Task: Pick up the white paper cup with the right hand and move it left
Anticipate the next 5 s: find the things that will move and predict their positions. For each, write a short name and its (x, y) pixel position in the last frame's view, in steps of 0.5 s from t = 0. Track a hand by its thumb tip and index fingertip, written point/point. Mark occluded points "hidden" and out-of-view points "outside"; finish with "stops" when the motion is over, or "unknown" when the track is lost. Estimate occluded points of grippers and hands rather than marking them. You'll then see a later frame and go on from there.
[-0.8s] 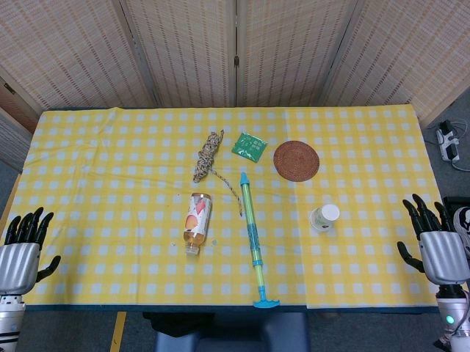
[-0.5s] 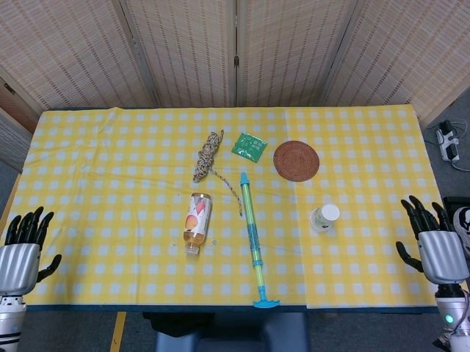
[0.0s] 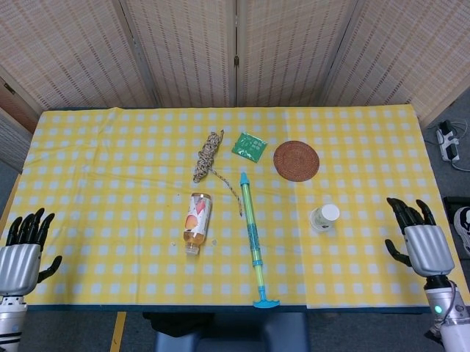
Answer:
white paper cup: (324, 218) (324, 218) (324, 218) (324, 218) (324, 217) (325, 214) (326, 208) (305, 208) (296, 218) stops
right robot hand: (387, 240)/(388, 198) (355, 230)/(347, 191) (343, 227)/(334, 195) (333, 224)/(324, 199) (332, 223)/(324, 202) (333, 221)/(325, 201) (336, 216)/(328, 194) (316, 215)/(307, 194) (305, 223)/(296, 203) stops

